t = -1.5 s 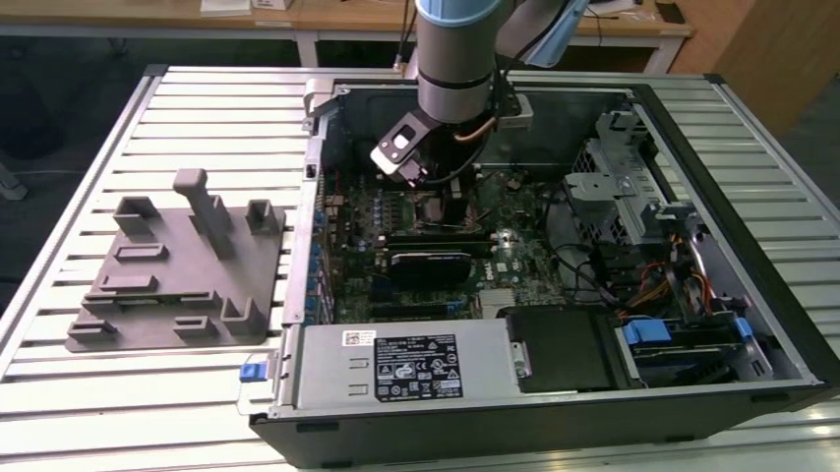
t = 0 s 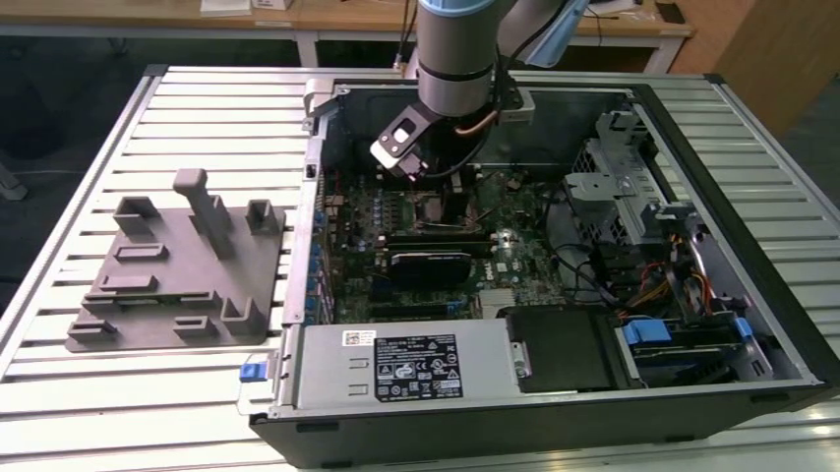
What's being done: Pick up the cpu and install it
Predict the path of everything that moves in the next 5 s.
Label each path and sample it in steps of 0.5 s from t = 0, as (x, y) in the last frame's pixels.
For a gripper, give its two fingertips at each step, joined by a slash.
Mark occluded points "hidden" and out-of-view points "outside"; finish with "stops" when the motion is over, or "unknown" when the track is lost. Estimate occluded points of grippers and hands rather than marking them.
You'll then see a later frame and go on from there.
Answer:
gripper: (448, 226)/(443, 198) (447, 224)/(444, 201) (446, 219)/(444, 208) (445, 213)/(445, 212) (445, 213)/(445, 213) (445, 214)/(445, 214) (444, 215)/(444, 215) (444, 215)/(444, 215) (444, 216)/(444, 215) (445, 212)/(445, 212) (446, 204)/(446, 203)

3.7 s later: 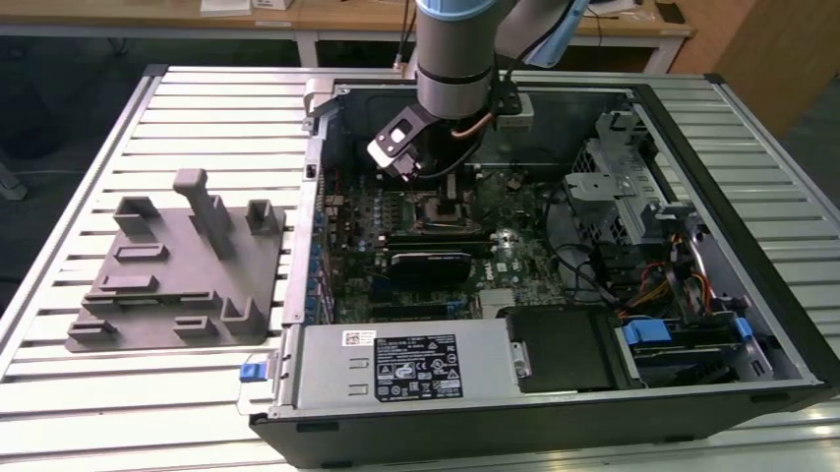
gripper: (444, 216)/(444, 215) (445, 215)/(444, 215) (446, 209)/(446, 209) (447, 201)/(447, 200) (448, 193)/(448, 193) (448, 193)/(448, 192) (448, 193)/(448, 192) (448, 192)/(448, 192) (448, 192)/(448, 192) (448, 190)/(448, 189) (449, 183)/(449, 183)

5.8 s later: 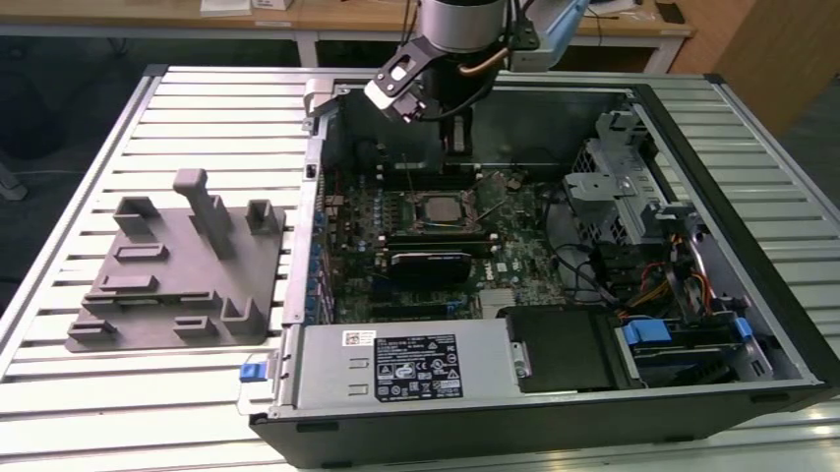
gripper: (450, 178)/(450, 178) (456, 178)/(456, 178) (466, 178)/(466, 178) (478, 178)/(478, 178) (490, 178)/(490, 177) (503, 178)/(503, 177) (515, 177)/(514, 177) (520, 179)/(520, 178) (521, 183)/(521, 183) (520, 188)/(520, 188) (518, 193)/(518, 192)

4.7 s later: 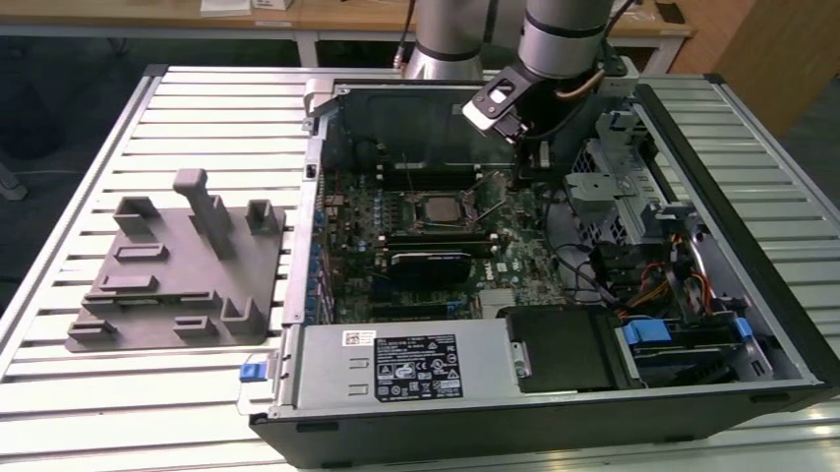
metal CPU socket cover: (490, 197) (490, 197) (490, 197) (489, 196) (487, 196) (480, 192) (470, 191) (458, 197) (446, 208) stops
gripper: (519, 190)/(519, 190) (517, 195)/(517, 194) (516, 196)/(516, 196) (514, 196)/(514, 196) (507, 196)/(507, 196) (496, 197)/(496, 196) (484, 197)/(484, 196) (469, 197)/(469, 197) (455, 197)/(455, 197) (444, 198)/(444, 198) (442, 200)/(442, 200)

